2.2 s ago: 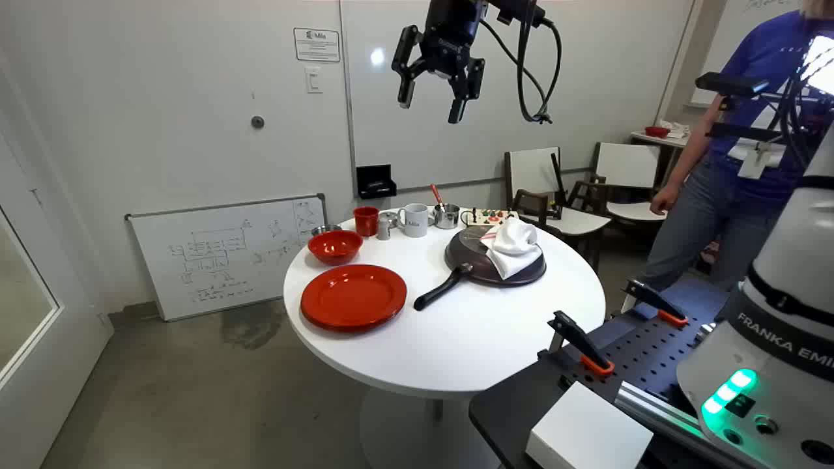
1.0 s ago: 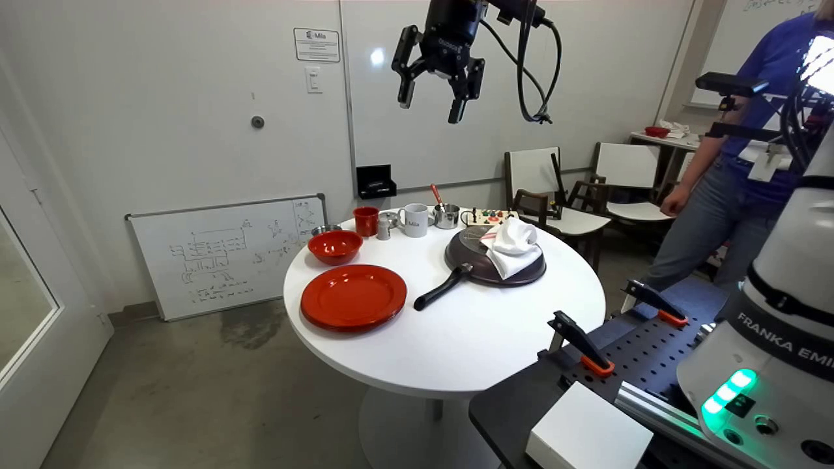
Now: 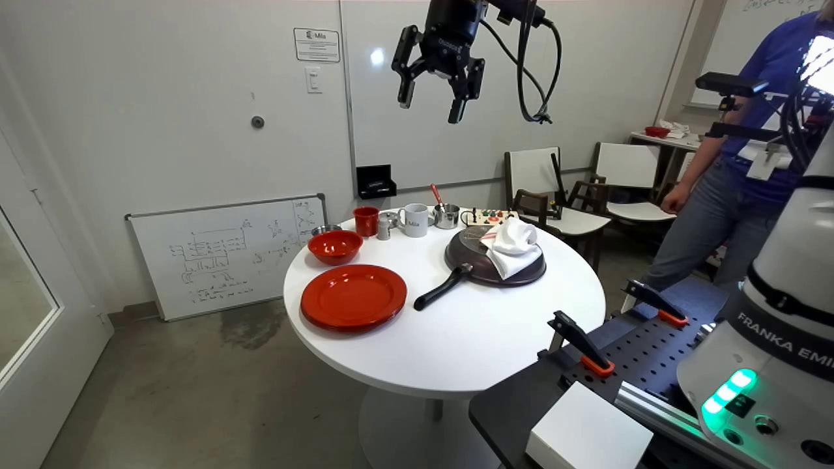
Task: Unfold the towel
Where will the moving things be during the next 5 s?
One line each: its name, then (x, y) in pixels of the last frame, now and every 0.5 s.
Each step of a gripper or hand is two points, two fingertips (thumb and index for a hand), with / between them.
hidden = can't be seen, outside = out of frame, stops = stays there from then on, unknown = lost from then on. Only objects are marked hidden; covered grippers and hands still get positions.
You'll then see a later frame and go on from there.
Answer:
gripper: (451, 123)/(406, 110) (451, 123)/(406, 110) (452, 120)/(410, 112) (483, 118)/(448, 122) (528, 153)/(494, 154) (537, 191)/(504, 181) (520, 202)/(489, 186) (520, 214)/(487, 209) (522, 207)/(489, 208) (521, 192)/(490, 192) (517, 201)/(487, 202)

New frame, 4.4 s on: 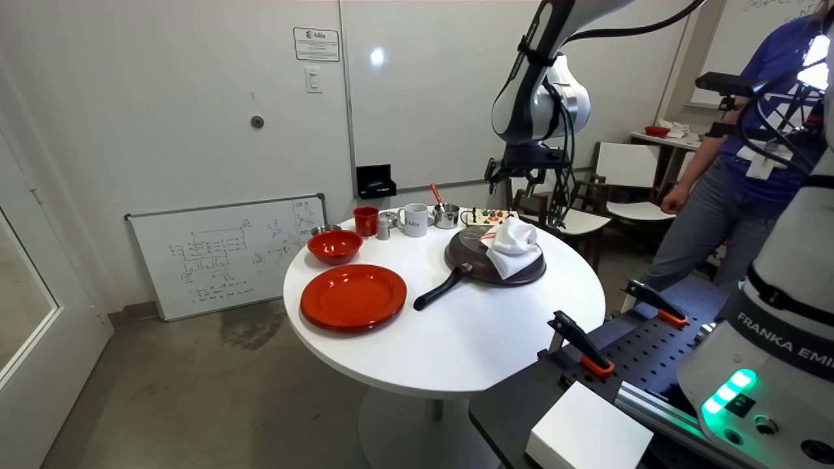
gripper: (525, 196)/(493, 196) (516, 198)/(485, 198) (527, 210)/(496, 211) (528, 222)/(497, 221) (525, 228)/(493, 228) (526, 228)/(494, 228) (522, 229)/(491, 229) (521, 230)/(489, 229) (521, 237)/(489, 237) (523, 239)/(495, 238) (513, 242)/(502, 242)

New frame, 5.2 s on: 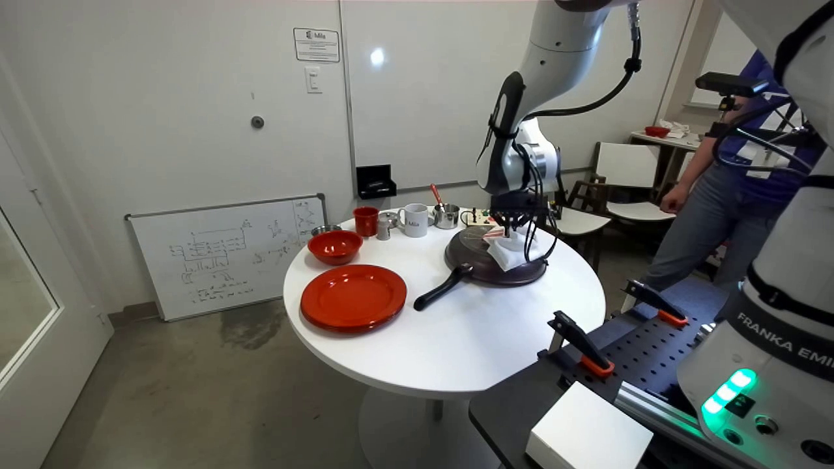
white towel with red stripe: (515, 246) (513, 237) (512, 229) (518, 233) (523, 236) (529, 255) (535, 278) stops
hand on the left: (676, 210)/(669, 212) (676, 210)/(669, 212) (678, 211)/(670, 214) (679, 211)/(671, 214) (680, 211)/(672, 214) (675, 203)/(667, 207) (668, 194)/(660, 198) stops
gripper: (510, 236)/(508, 236) (511, 213)/(509, 213) (512, 204)/(510, 204) (518, 204)/(516, 204) (529, 213)/(527, 213) (543, 222)/(540, 222) (569, 232)/(547, 235) (575, 227)/(544, 230) (571, 239)/(538, 236) (563, 250)/(531, 248) (574, 245)/(540, 248)

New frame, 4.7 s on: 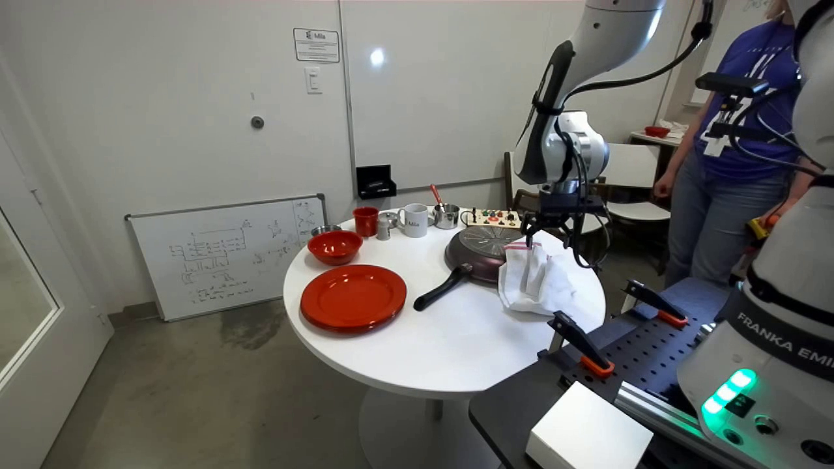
gripper: (563, 247)/(530, 248) (585, 247)/(550, 250) (599, 257)/(562, 259) (600, 270)/(564, 267) (591, 264)/(557, 259) (584, 262)/(550, 256) (581, 271)/(548, 265) (564, 280)/(550, 277) (558, 282)/(557, 281) (556, 271)/(555, 271) (562, 272)/(561, 272)

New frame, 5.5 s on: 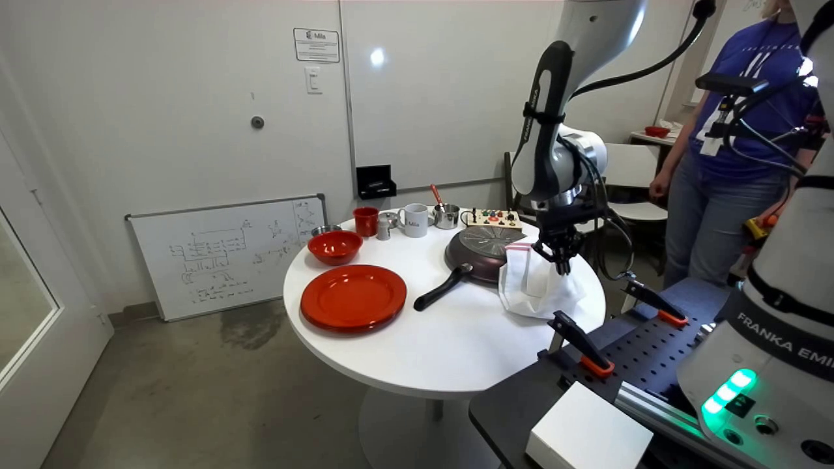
gripper: (564, 274)/(562, 274) (564, 282)/(562, 282) (569, 294)/(568, 295) (566, 298)/(561, 301) (568, 291)/(551, 301) (560, 275)/(533, 286) (558, 274)/(526, 281) (557, 271)/(523, 271) (555, 268)/(522, 264) stops

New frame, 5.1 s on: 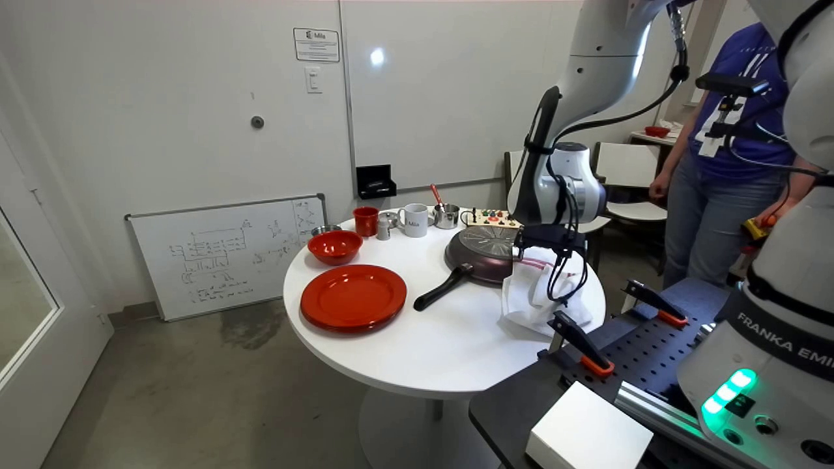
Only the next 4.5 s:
white towel with red stripe: (543, 297) (543, 297) (543, 298) (541, 298) (538, 297) (538, 296) (529, 279) (516, 263) (508, 245) (512, 229)
gripper: (553, 265)/(521, 258) (550, 265)/(518, 257) (546, 265)/(515, 257) (532, 267)/(515, 263) (524, 267)/(523, 266) (525, 265)/(523, 264) (520, 243)/(518, 242) (507, 224)/(505, 223) (507, 203)/(505, 203) (514, 175)/(512, 174)

